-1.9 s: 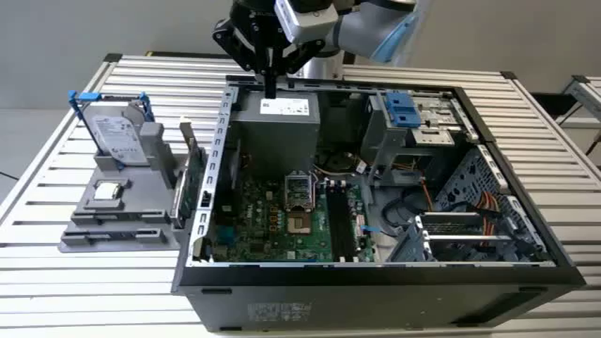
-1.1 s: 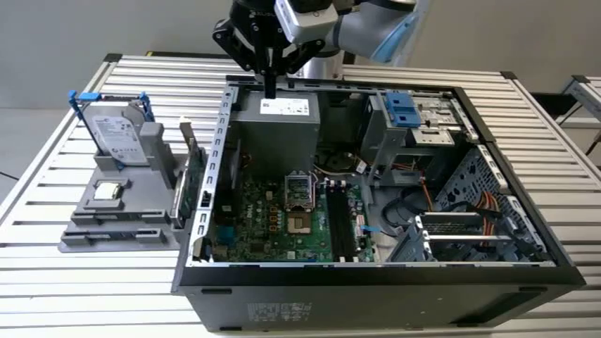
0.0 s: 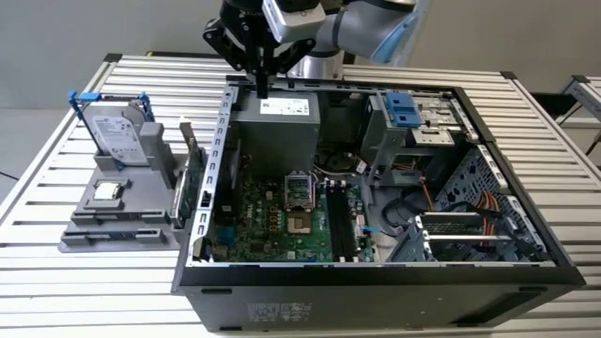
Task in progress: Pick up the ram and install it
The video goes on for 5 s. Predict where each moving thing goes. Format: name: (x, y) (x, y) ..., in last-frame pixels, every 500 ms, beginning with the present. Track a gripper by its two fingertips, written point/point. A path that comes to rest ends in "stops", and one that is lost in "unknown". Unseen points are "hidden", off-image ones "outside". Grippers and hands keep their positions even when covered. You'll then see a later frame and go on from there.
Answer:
gripper: (264, 95)/(264, 95) (259, 95)/(259, 95) (254, 94)/(254, 94) (248, 94)/(248, 94) (243, 94)/(243, 94) (238, 94)/(238, 94) (233, 94)/(233, 94) (227, 94)/(227, 94) (223, 94)/(223, 94) (218, 94)/(218, 94) (214, 94)/(214, 94)

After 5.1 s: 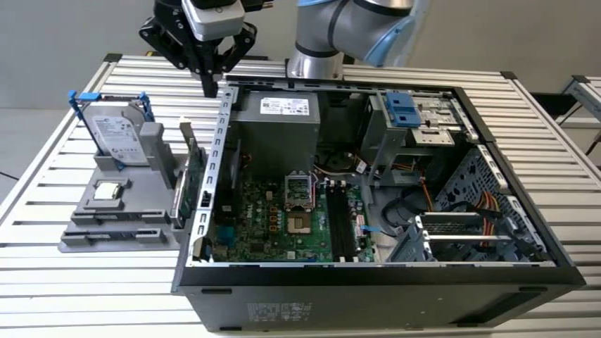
gripper: (213, 94)/(213, 94) (209, 94)/(209, 94) (204, 94)/(204, 94) (200, 94)/(200, 94) (195, 94)/(195, 94) (191, 94)/(191, 94) (186, 93)/(186, 93) (182, 93)/(182, 93) (178, 93)/(178, 93) (173, 93)/(173, 93) (168, 93)/(168, 93)

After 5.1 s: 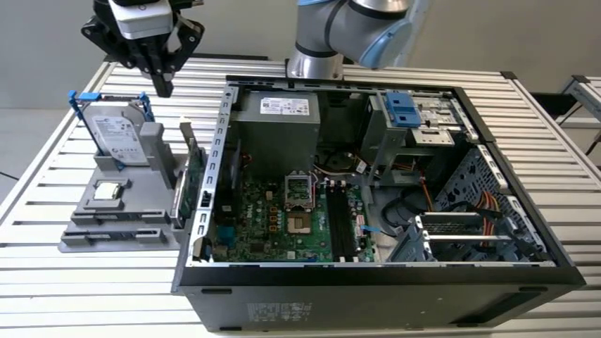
gripper: (167, 93)/(167, 93) (161, 93)/(161, 93) (156, 93)/(156, 93) (151, 93)/(151, 93) (145, 93)/(145, 93) (139, 93)/(139, 93) (133, 93)/(133, 93) (125, 93)/(125, 93) (119, 93)/(119, 93) (115, 93)/(115, 93) (110, 93)/(110, 93)

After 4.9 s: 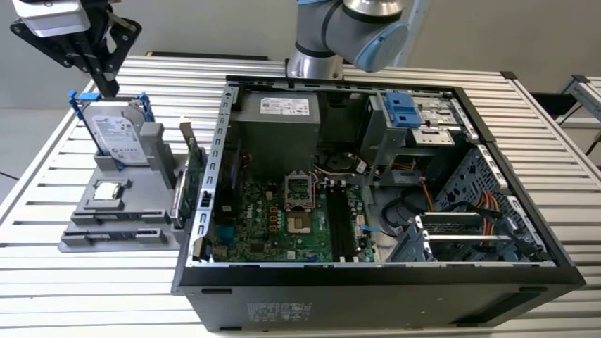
gripper: (111, 93)/(111, 93) (106, 93)/(106, 93) (100, 93)/(100, 93) (93, 93)/(93, 93) (88, 92)/(88, 92) (84, 92)/(84, 92) stops

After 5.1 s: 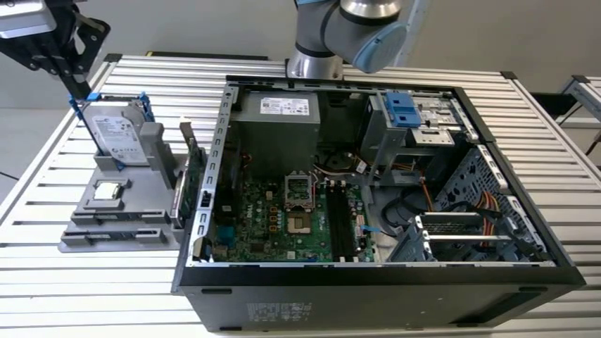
gripper: (83, 95)/(83, 95) (84, 97)/(84, 97) (84, 98)/(84, 98) (85, 100)/(85, 100) (86, 101)/(86, 101) (87, 102)/(87, 102) (88, 103)/(88, 103) (89, 104)/(89, 104) (89, 106)/(89, 106) (87, 108)/(87, 108) (85, 112)/(85, 112)

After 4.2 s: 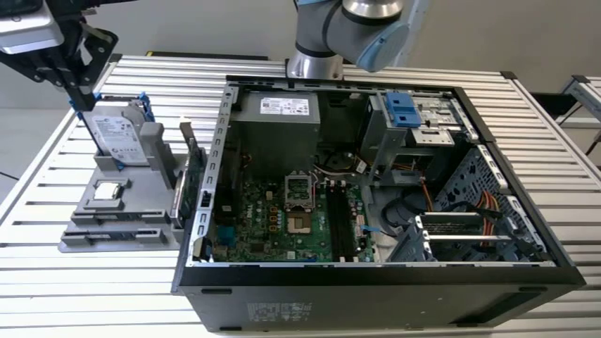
gripper: (89, 107)/(89, 107) (87, 110)/(87, 110) (85, 113)/(85, 113) (83, 115)/(83, 115) (81, 119)/(81, 119) (78, 124)/(78, 124) (76, 128)/(76, 128) (71, 131)/(71, 131) (67, 134)/(67, 134) stops

